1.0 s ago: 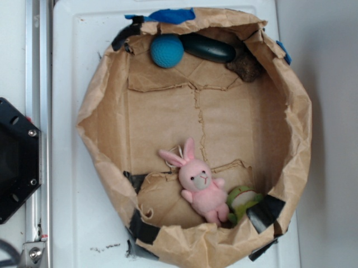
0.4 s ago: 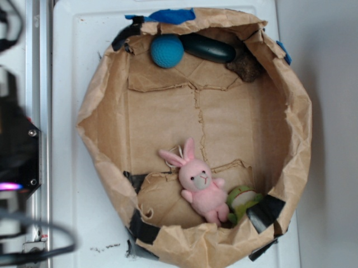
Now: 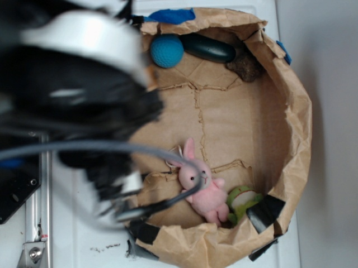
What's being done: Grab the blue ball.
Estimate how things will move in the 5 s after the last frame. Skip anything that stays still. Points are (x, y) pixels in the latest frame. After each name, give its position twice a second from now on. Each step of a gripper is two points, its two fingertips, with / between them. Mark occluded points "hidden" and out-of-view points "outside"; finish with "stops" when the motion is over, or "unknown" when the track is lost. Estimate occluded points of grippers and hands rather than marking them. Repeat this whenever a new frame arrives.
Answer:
robot's right gripper: (109, 94)/(124, 169) (157, 83)/(186, 141) (149, 80)/(183, 132) (151, 83)/(185, 131) (172, 85)/(205, 128) (182, 92)/(216, 134) (162, 82)/(192, 122) (147, 64)/(179, 103) (148, 49)/(184, 85) (156, 37)/(194, 71) (158, 35)/(196, 68)

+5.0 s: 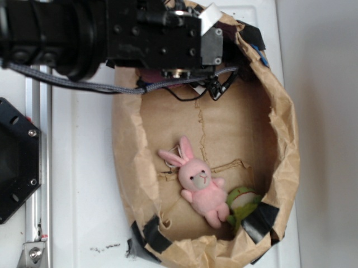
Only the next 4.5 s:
blue ball: hidden hidden hidden hidden hidden hidden (160, 88) (168, 97) (189, 103) hidden
dark green toy cucumber: (208, 48) hidden hidden (210, 59) (210, 59) (210, 59) (210, 60) (210, 60) hidden hidden
robot's right gripper: (158, 35)/(196, 68) (164, 37)/(199, 70) (172, 41)/(196, 66) (171, 47)/(186, 63) (169, 52)/(180, 64) (166, 64)/(175, 75) (162, 81)/(171, 94) (168, 90)/(176, 104) (195, 96)/(198, 114) (191, 133)/(192, 153)

